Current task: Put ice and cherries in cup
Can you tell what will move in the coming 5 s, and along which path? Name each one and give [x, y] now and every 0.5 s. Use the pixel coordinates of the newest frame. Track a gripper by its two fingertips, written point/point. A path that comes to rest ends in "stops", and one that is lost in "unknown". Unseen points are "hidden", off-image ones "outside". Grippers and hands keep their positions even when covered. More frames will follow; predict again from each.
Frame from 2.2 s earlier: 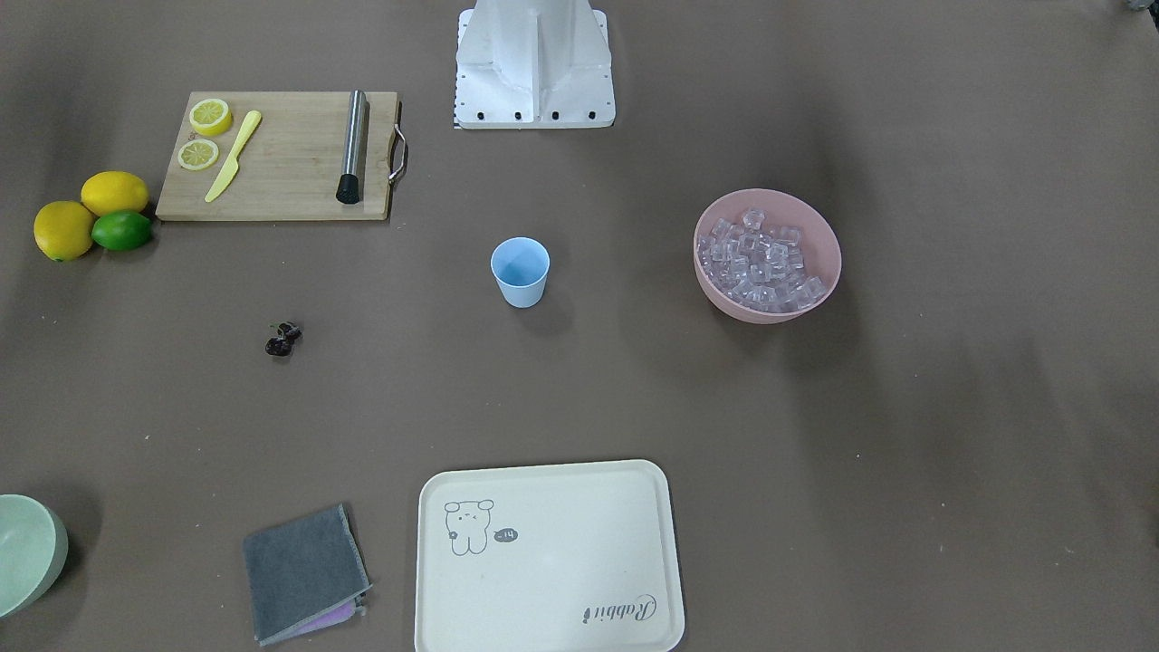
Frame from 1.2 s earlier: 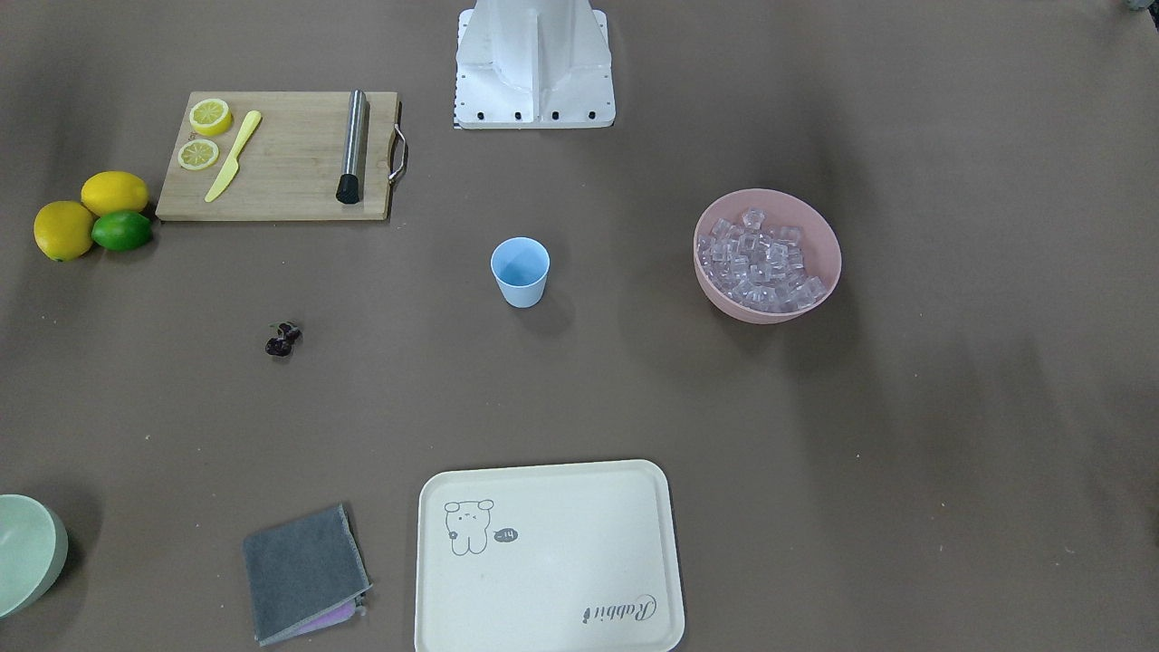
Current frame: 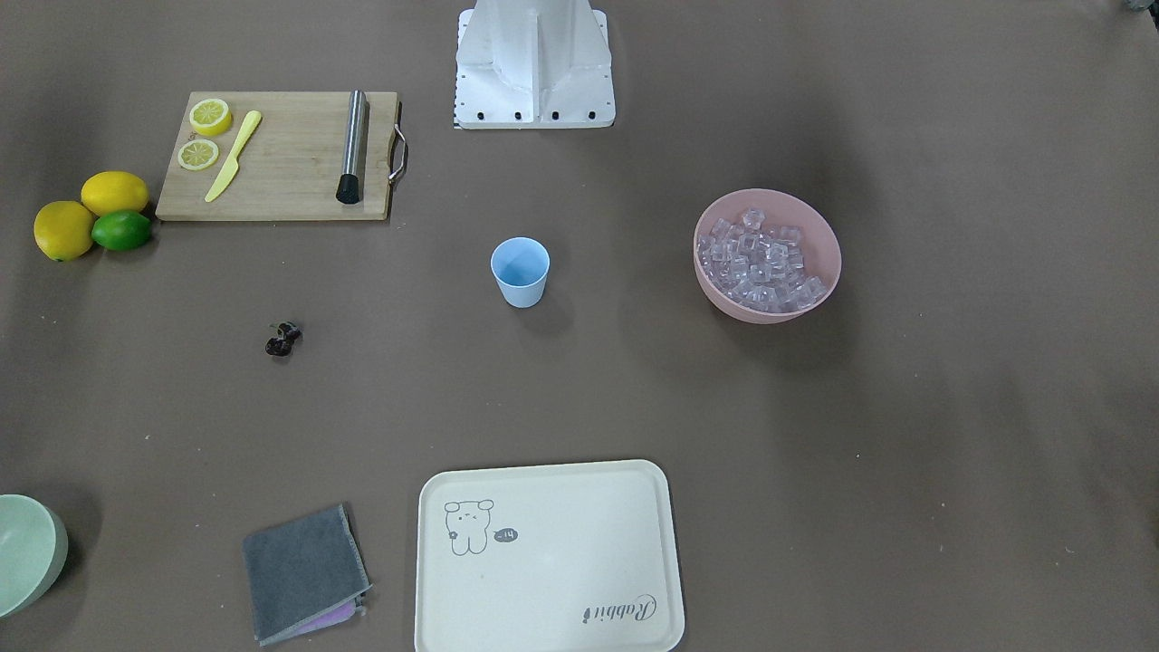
robot's left gripper: outside outside outside outside/[1143, 215] [1083, 236]/[1013, 202] [940, 234]/[873, 205] [836, 240]/[773, 218] [799, 225]/[742, 211] [777, 221]/[730, 211] [773, 228]/[739, 221] [773, 231]/[740, 223]

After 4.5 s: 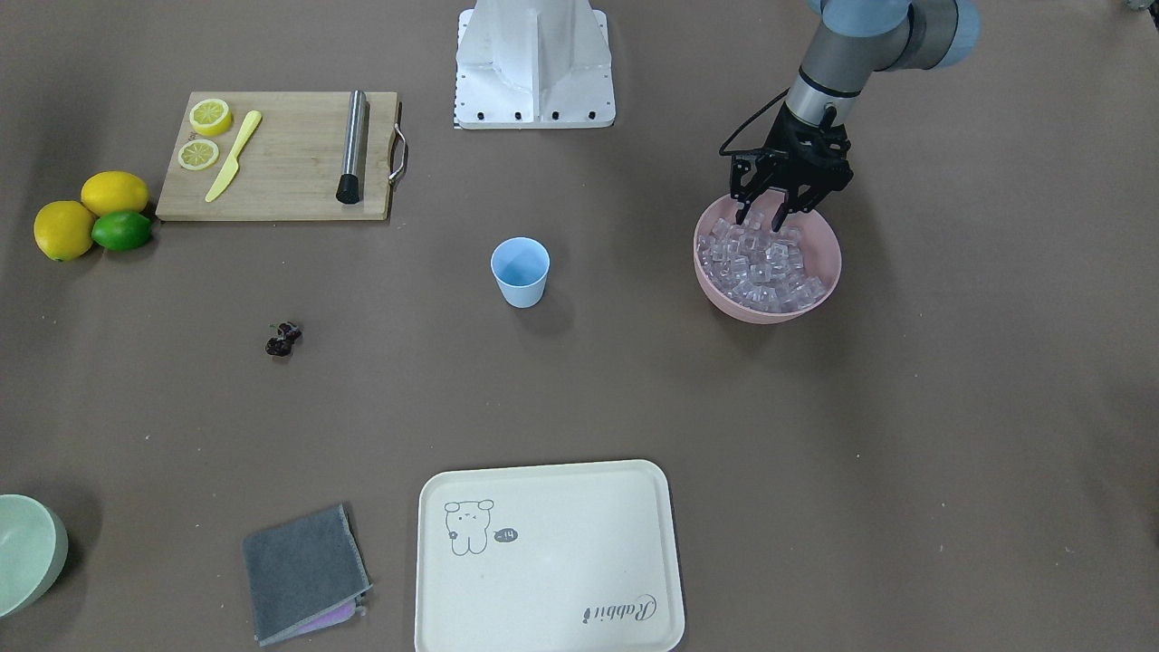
clear ice cube: [751, 219] [752, 220] [753, 222] [753, 223] [721, 224] [687, 225] [650, 228] [601, 235] [551, 243] hidden hidden
robot's left gripper: [773, 229]/[740, 222] [773, 231]/[740, 223] [767, 230]/[738, 223] [762, 229]/[741, 224] [758, 228]/[743, 224] [737, 225]/[722, 220] [642, 240]/[626, 235] [566, 250]/[550, 246] [543, 253]/[527, 249] [546, 250]/[512, 242] [568, 235]/[516, 221]

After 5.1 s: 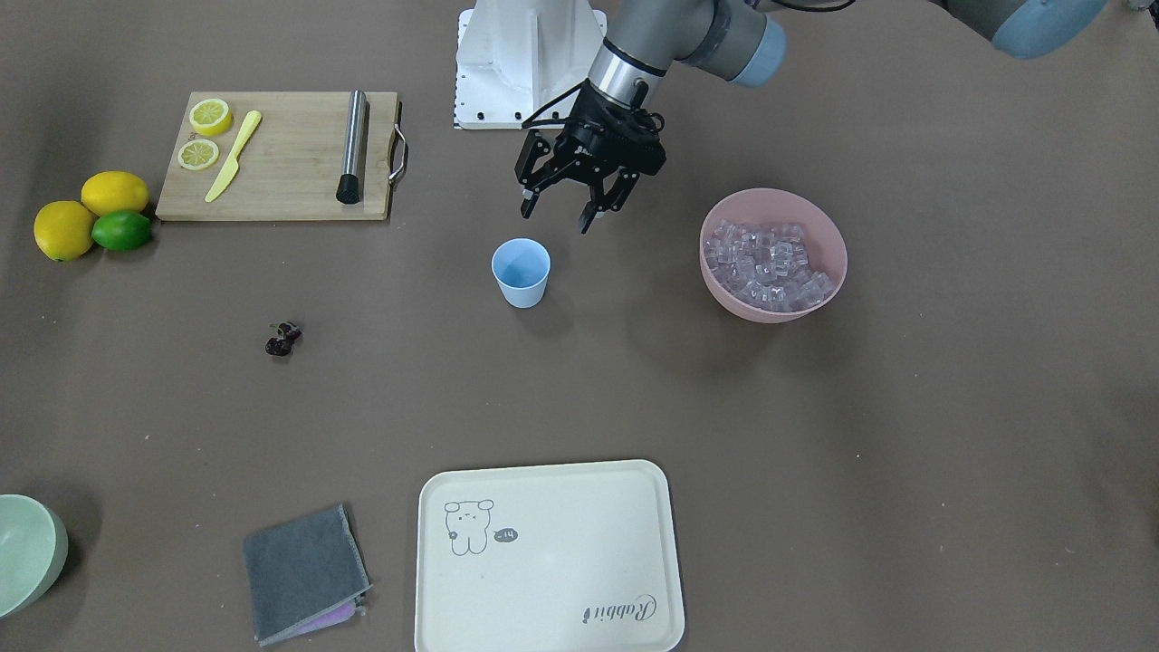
robot's left gripper: [581, 229]/[529, 214] [689, 210]/[637, 196] [796, 228]/[740, 210] [822, 247]/[767, 229] [823, 258]/[769, 240] [813, 255]/[760, 236] [804, 251]/[753, 232] [793, 258]/[742, 239] [784, 261]/[740, 244] [772, 259]/[748, 249] [769, 257]/[750, 249]

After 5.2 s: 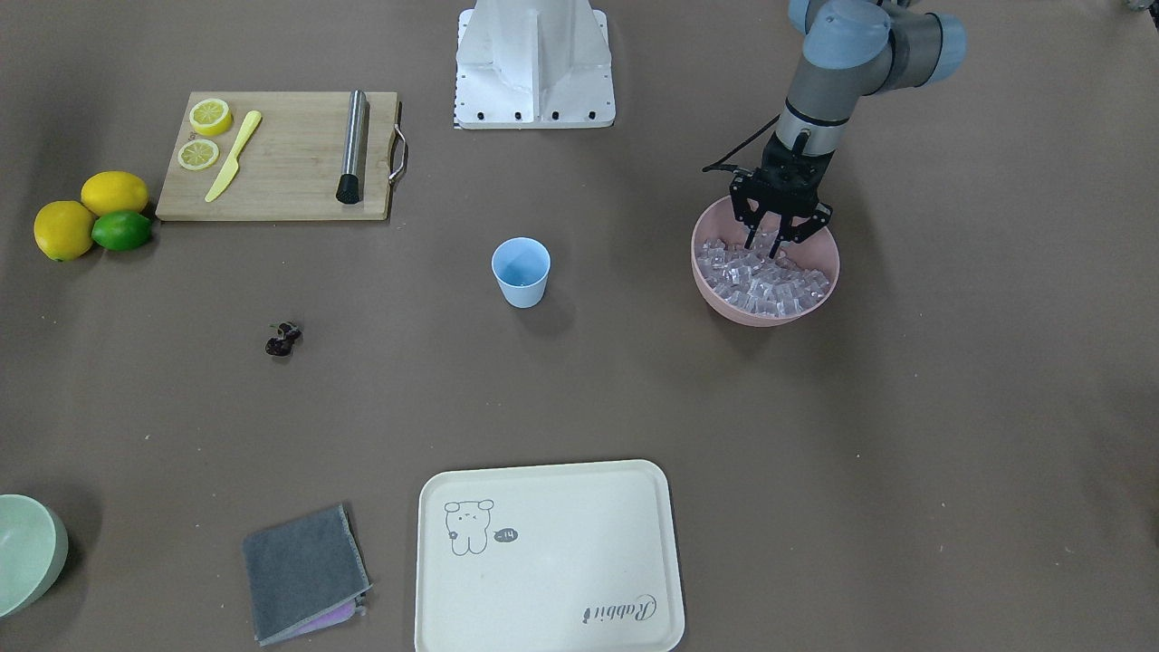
clear ice cube: [762, 244] [739, 236] [716, 228] [673, 228] [612, 235] [551, 241] [518, 257] [516, 272] stops
robot's left gripper: [770, 255]/[750, 247] [768, 243]/[748, 235] [748, 234]/[727, 225] [649, 239]/[627, 232] [583, 250]/[561, 244] [543, 254]/[520, 249] [525, 249]/[503, 244] [531, 250]/[499, 242] [552, 239]/[510, 226] [626, 241]/[585, 225] [713, 285]/[672, 266]

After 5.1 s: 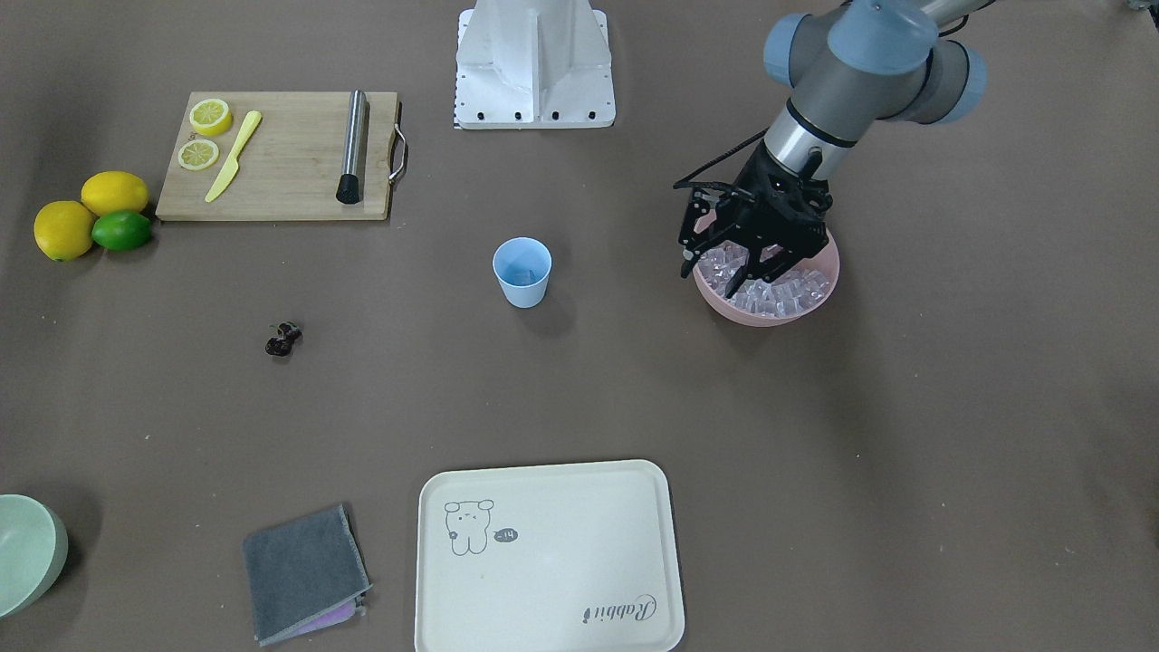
robot's left gripper: [728, 294]/[687, 275] [831, 314]/[792, 296] [841, 321]/[803, 307] [815, 318]/[777, 307] [814, 316]/[777, 305] [807, 314]/[775, 304] [804, 304]/[767, 293] [797, 285]/[751, 269] [768, 258]/[724, 243] [748, 249]/[707, 235] [742, 247]/[703, 234]

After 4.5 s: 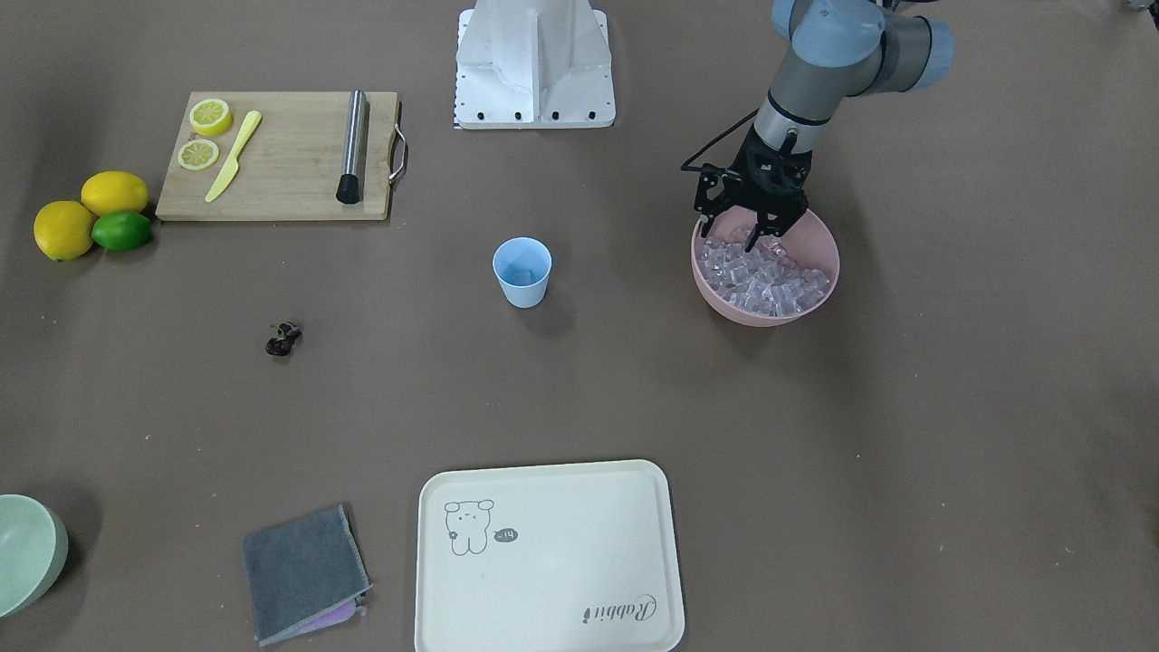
robot's left gripper: [746, 248]/[706, 234] [743, 247]/[704, 234] [758, 249]/[721, 237] [791, 244]/[754, 231] [796, 247]/[759, 235] [796, 252]/[759, 241] [790, 252]/[757, 241] [772, 246]/[766, 244] [770, 244]/[768, 243] [790, 249]/[754, 237] [780, 257]/[745, 246]

